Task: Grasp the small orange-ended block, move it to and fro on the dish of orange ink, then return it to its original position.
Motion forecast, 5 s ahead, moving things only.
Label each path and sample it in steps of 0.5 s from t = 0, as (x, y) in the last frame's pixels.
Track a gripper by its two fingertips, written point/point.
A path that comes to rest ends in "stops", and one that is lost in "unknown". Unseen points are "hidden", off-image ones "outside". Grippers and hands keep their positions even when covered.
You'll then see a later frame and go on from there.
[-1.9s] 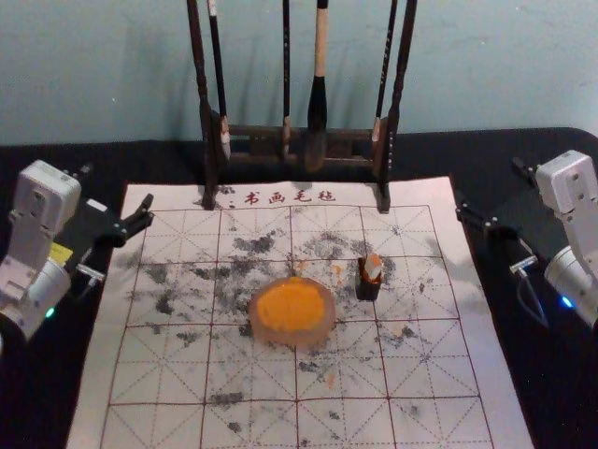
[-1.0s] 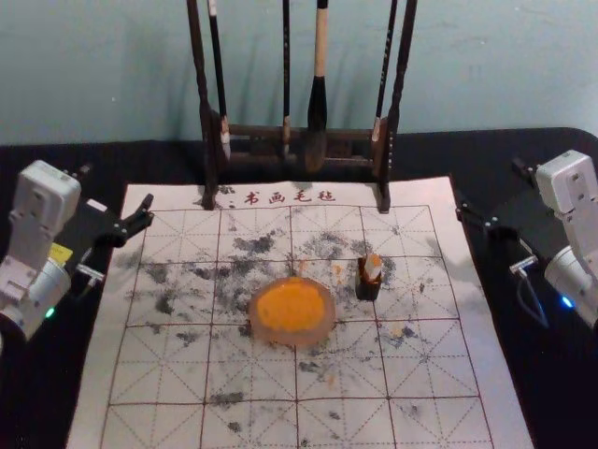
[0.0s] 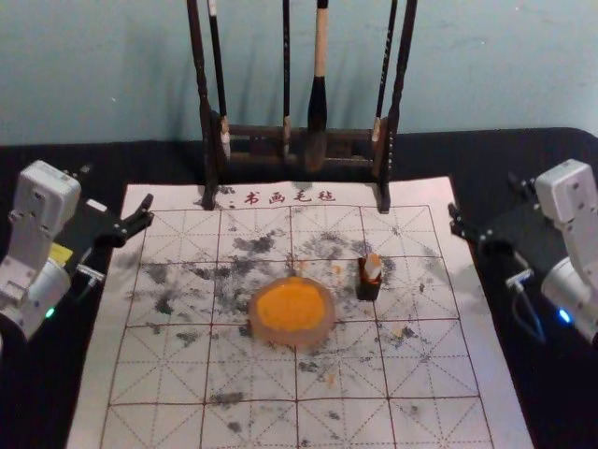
small orange-ended block: (370, 274) (370, 274) (370, 274) (370, 274) (370, 274) (370, 274) (370, 274) (370, 274) (370, 274) (372, 269) (382, 231)
robot's right gripper: (452, 207)/(505, 177) (398, 267)/(446, 235) (359, 267)/(405, 233) (351, 261)/(397, 230) (341, 270)/(387, 239) (343, 272)/(388, 242) (343, 272)/(388, 242) (352, 264)/(377, 247) (363, 259)/(370, 254) (364, 256)/(370, 252) (374, 220)/(380, 216)

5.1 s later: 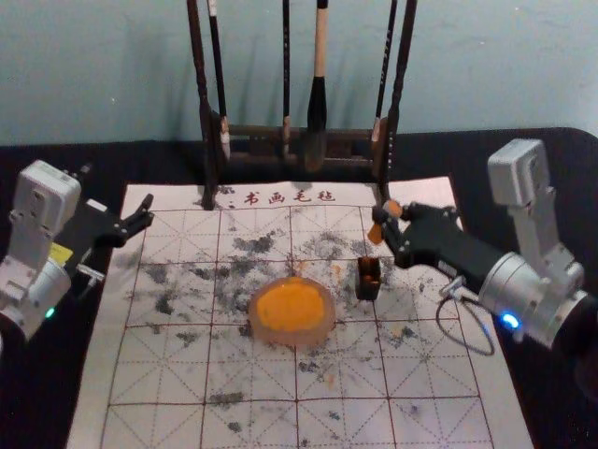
small orange-ended block: (384, 223) (354, 197) (304, 233) (294, 264) (294, 270) (293, 276) (297, 279) (303, 284) (301, 294) (288, 296) (286, 283)
robot's right gripper: (378, 205)/(385, 201) (344, 183)/(349, 177) (294, 219)/(298, 213) (283, 251)/(287, 245) (282, 260)/(286, 254) (282, 263)/(285, 257) (284, 268)/(287, 261) (291, 271)/(294, 264) (290, 280)/(293, 274) (276, 282)/(279, 275) (274, 269)/(277, 263)

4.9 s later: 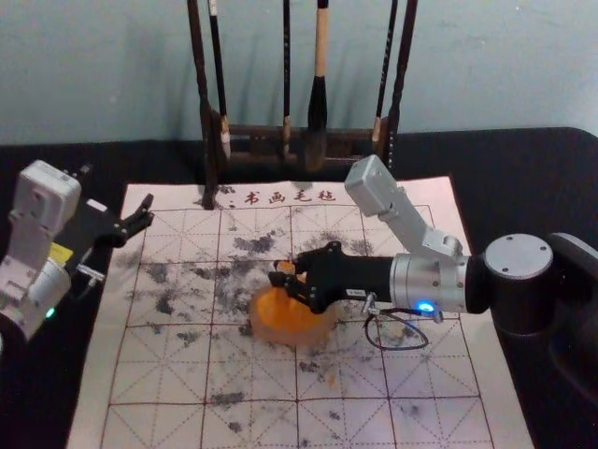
small orange-ended block: (283, 285) (297, 275) (306, 286) (294, 290) (284, 286) (298, 278) (310, 286) (298, 297) (285, 288) (292, 279) (298, 280)
robot's right gripper: (272, 273)/(275, 266) (287, 262)/(290, 255) (295, 274)/(299, 268) (282, 284)/(285, 277) (273, 272)/(276, 266) (288, 264)/(291, 258) (300, 273)/(303, 267) (285, 283)/(288, 276) (273, 275)/(276, 269) (282, 265)/(285, 259) (287, 265)/(290, 259)

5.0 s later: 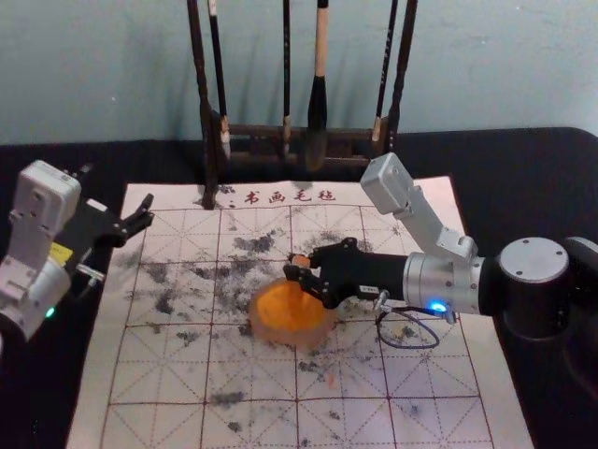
small orange-ended block: (298, 280) (297, 266) (313, 238) (351, 244) (377, 251) (381, 254) (380, 252) (378, 251) (374, 255) (373, 261) (371, 267)
robot's right gripper: (287, 265)/(290, 259) (286, 251)/(290, 244) (305, 223)/(309, 216) (349, 222)/(354, 215) (372, 237)/(377, 232) (374, 239)/(380, 234) (372, 237)/(378, 232) (372, 234)/(378, 230) (367, 239)/(373, 234) (363, 250)/(368, 246) (364, 254)/(370, 249)

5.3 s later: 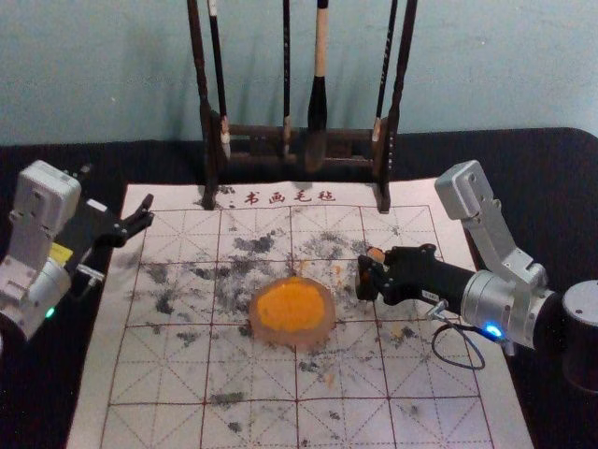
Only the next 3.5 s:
robot's right gripper: (363, 256)/(369, 251) (362, 259)/(368, 254) (360, 260)/(369, 253) (349, 267)/(376, 244) (343, 273)/(383, 239) (374, 203)/(425, 165) (412, 228)/(465, 200) (411, 228)/(464, 199)

